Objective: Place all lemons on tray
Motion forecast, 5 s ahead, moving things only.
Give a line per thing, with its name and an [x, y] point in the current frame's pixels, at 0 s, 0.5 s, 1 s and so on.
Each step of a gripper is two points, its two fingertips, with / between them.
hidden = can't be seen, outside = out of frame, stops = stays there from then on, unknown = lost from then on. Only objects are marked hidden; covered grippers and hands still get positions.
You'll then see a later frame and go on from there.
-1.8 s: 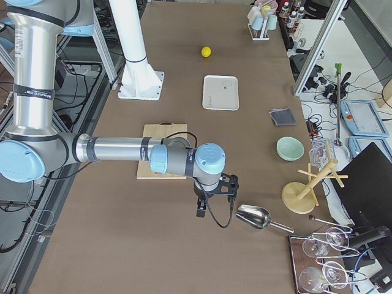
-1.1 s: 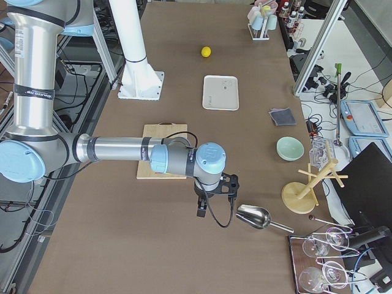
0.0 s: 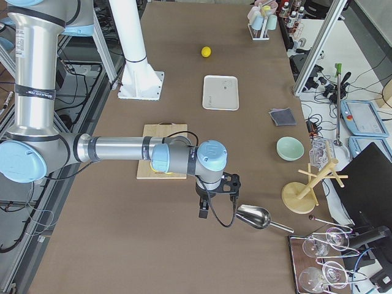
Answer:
green lemon: hidden hidden hidden hidden [218, 157] [218, 157] [218, 157] [219, 157] [219, 157] [220, 147] [221, 135]
robot's left gripper: outside outside outside outside [221, 3]/[224, 7] [222, 12]/[226, 15] [222, 12]/[226, 16] [222, 12]/[226, 16] [222, 12]/[226, 16] [221, 13]/[226, 17] [224, 21]/[230, 25]
robot's right gripper: [206, 192]/[203, 214] [205, 190]/[203, 212] [215, 171]/[211, 190] [219, 149]/[215, 164] [219, 146]/[216, 160] [221, 151]/[216, 164] [222, 152]/[214, 164] [222, 152]/[213, 163] [220, 150]/[212, 160] [221, 145]/[215, 152] [223, 128]/[217, 135]

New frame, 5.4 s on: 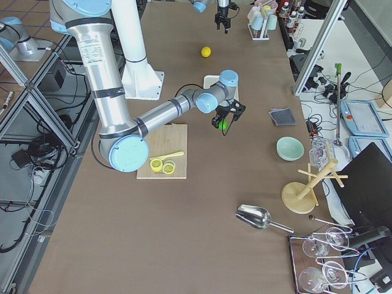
green lemon: [222, 125] [222, 121] [222, 117] [222, 113] [222, 110] [222, 107] [222, 105] [220, 101] [218, 98] stops
robot's left gripper: [218, 31]/[225, 35] [209, 39]/[218, 42] [200, 45]/[210, 49] [200, 49]/[210, 52] [201, 51]/[211, 54] [203, 53]/[211, 55] [205, 54]/[213, 57] [207, 59]/[216, 62] [209, 66]/[218, 68] [210, 71]/[219, 73] [209, 77]/[218, 79]
robot's right gripper: [222, 120]/[217, 127] [221, 117]/[216, 124] [221, 112]/[215, 119] [222, 109]/[216, 116] [222, 107]/[217, 114] [222, 107]/[216, 114] [222, 100]/[217, 107] [220, 95]/[215, 101] stops

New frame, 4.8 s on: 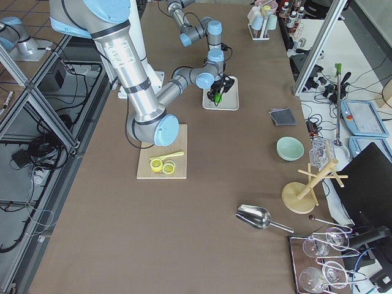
robot's left gripper: [209, 76]/[218, 78] [209, 77]/[218, 80] [209, 77]/[218, 80] [210, 73]/[222, 76] [215, 59]/[227, 63] [218, 39]/[225, 45] [224, 24]/[228, 31] [224, 5]/[224, 12] outside outside outside
robot's right gripper: [218, 94]/[213, 101] [217, 93]/[212, 99] [217, 93]/[211, 100] [219, 91]/[211, 101] [224, 92]/[216, 102] [226, 109]/[222, 121] [225, 142]/[228, 156] [215, 167]/[221, 184] [203, 188]/[209, 207] [194, 194]/[200, 216] [193, 194]/[198, 216]

